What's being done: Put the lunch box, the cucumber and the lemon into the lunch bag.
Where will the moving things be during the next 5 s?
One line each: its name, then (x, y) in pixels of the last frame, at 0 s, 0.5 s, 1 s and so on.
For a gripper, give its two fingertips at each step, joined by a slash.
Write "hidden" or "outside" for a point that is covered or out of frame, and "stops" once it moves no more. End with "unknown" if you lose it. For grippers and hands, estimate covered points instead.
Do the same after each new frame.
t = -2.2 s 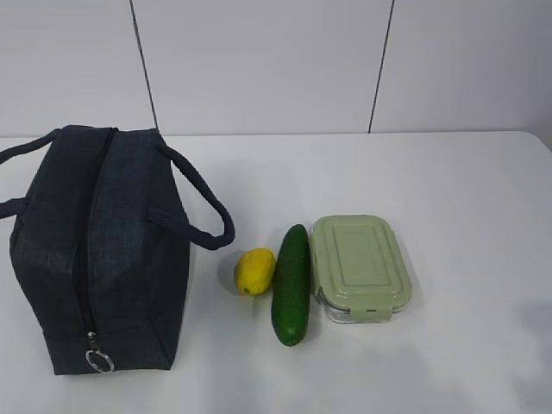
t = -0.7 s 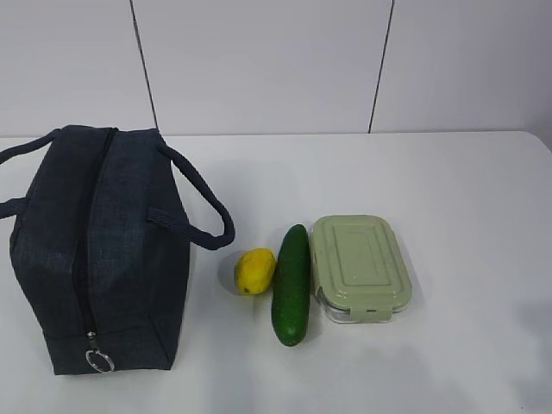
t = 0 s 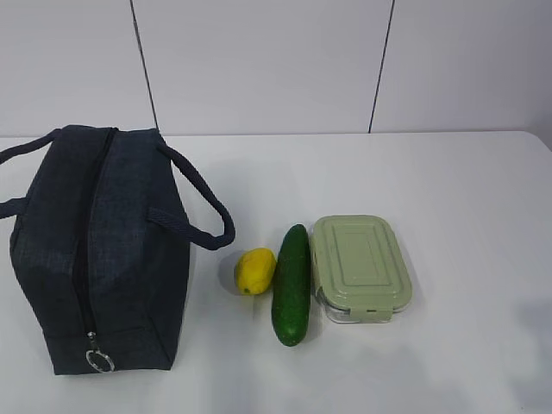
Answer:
robot's right gripper: outside outside outside outside outside (531, 245)/outside (513, 214)/(532, 218) (471, 220)/(485, 229) (453, 235)/(472, 252) (440, 235)/(457, 253) (420, 226)/(435, 243)

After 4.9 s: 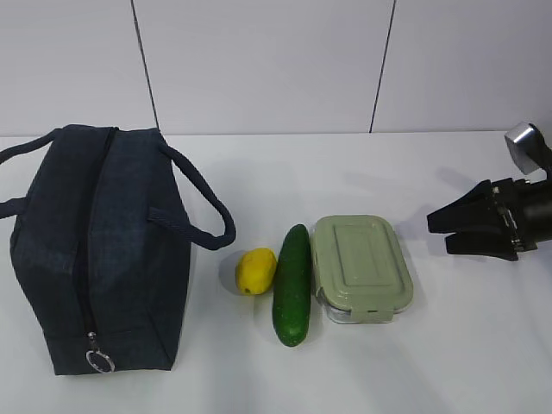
robot's right gripper: (427, 227)/(443, 245) (404, 231)/(420, 248) (392, 231)/(408, 248) (384, 237)/(400, 257) (382, 239)/(398, 260) (370, 245)/(386, 265) (371, 249)/(387, 268) (371, 254)/(387, 273) stops

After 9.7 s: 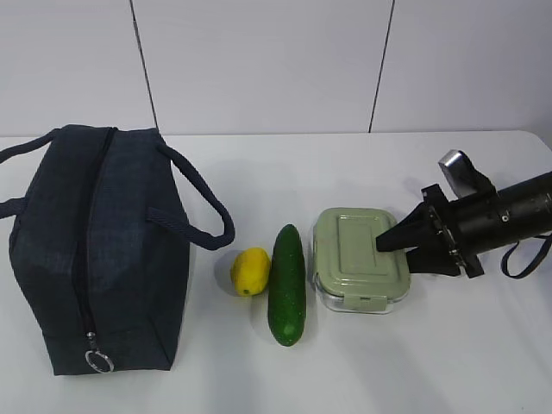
green-lidded lunch box: (361, 260) (362, 256) (365, 235) (360, 222) (356, 208) (349, 189) (329, 187) (320, 181) (320, 173) (316, 164) (279, 137)
robot's left gripper: outside outside outside outside outside (10, 191)/(43, 175) (20, 166)/(52, 153) (29, 178)/(60, 167) (40, 189)/(68, 179) (54, 184)/(55, 183) (59, 185)/(60, 184)
robot's right gripper: (378, 248)/(391, 265) (379, 244)/(392, 262) (383, 222)/(396, 241) (385, 209)/(398, 227) (373, 205)/(386, 224) (372, 173)/(385, 193) (345, 177)/(359, 196) (340, 166)/(354, 186) (341, 159)/(354, 180) (338, 152)/(351, 174) (301, 131)/(315, 155)

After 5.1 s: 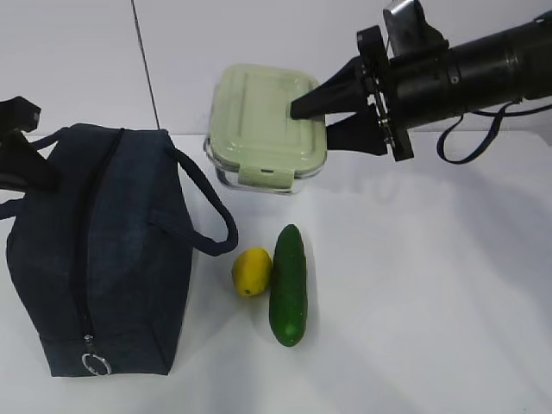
green-lidded lunch box: (267, 129) (222, 126) (176, 121) (153, 118) (153, 150) (151, 174) (148, 195) (144, 215) (132, 216) (120, 217) (114, 232)
dark blue lunch bag: (103, 250) (105, 251) (106, 251) (109, 251) (114, 250) (117, 250) (119, 249) (121, 248) (113, 249) (100, 252) (94, 256)
robot's left gripper: (60, 185)/(60, 184) (65, 182)/(66, 182) (66, 184)/(66, 184) (71, 180)/(71, 180) (76, 176)/(77, 176) (85, 169)/(86, 169) (88, 171)/(88, 171) (89, 172)/(90, 172) (89, 172)/(90, 171) (93, 171)/(93, 170) (103, 165)/(103, 165)
robot's right gripper: (292, 111)/(305, 136) (282, 88)/(295, 116) (206, 104)/(223, 134) (186, 98)/(203, 129) (185, 134)/(202, 162) (200, 164)/(220, 186) (165, 205)/(190, 223) (153, 197)/(178, 214) (132, 204)/(159, 220) (124, 198)/(150, 212) (115, 222)/(142, 234)

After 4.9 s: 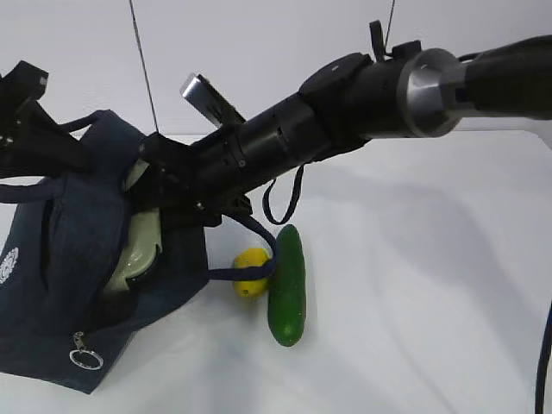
green-lidded lunch box: (115, 229) (112, 238) (113, 250) (141, 285) (114, 290) (112, 290) (107, 286) (102, 283) (99, 282) stops
dark blue lunch bag: (95, 256) (92, 256) (93, 257) (119, 267) (103, 267) (103, 267) (101, 263) (100, 257) (98, 255) stops
robot's left gripper: (99, 168)/(100, 167) (109, 172)/(110, 171) (121, 170)/(121, 169) (120, 175)/(120, 174) (93, 184)/(93, 184) (90, 184)/(91, 184) (83, 177)/(83, 176) (69, 171)/(69, 171) (60, 163)/(60, 162) (52, 162)/(53, 162) (54, 160)/(54, 160)
robot's right gripper: (120, 211)/(147, 223) (108, 218)/(134, 231) (107, 219)/(134, 230) (95, 218)/(124, 230) (102, 203)/(128, 220) (102, 201)/(127, 217) (131, 180)/(161, 189) (200, 179)/(232, 181) (256, 191)/(290, 190) (274, 221)/(308, 222) (281, 222)/(314, 225)

